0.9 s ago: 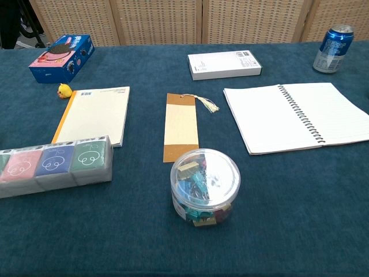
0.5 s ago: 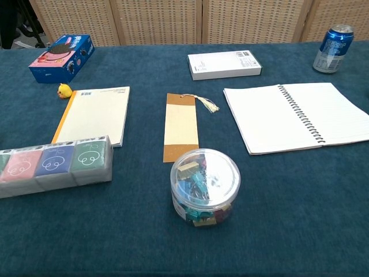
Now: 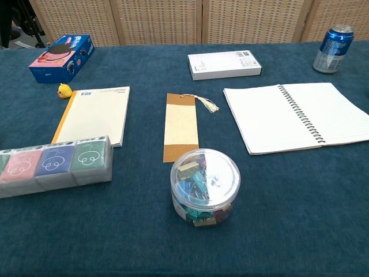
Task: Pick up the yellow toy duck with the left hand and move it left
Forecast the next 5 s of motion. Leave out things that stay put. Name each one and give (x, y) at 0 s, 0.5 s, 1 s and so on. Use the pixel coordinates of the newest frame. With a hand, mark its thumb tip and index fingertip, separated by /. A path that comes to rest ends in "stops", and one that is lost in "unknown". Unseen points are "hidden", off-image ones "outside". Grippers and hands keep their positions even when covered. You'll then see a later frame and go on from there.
yellow toy duck: (65, 91) (65, 91) (65, 91) (65, 91) (65, 91) (65, 91) (65, 91) (65, 91) (65, 91) (65, 92) (63, 83)
left robot hand: outside outside outside (12, 85)/(21, 59) (28, 89)/(34, 70) (48, 92)/(52, 73) (53, 92)/(57, 75) (58, 93)/(62, 75) (64, 95)/(66, 83) (63, 96)/(65, 84) (61, 88)/(62, 76)

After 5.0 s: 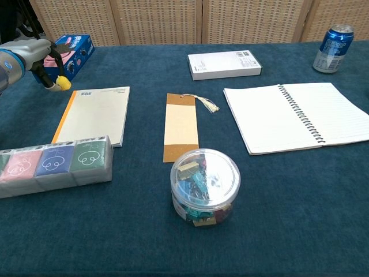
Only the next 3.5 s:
yellow toy duck: (63, 83) (42, 81) hidden hidden hidden hidden hidden hidden
left robot hand: (61, 88)/(62, 76) (37, 87)/(40, 73) outside outside outside outside outside outside

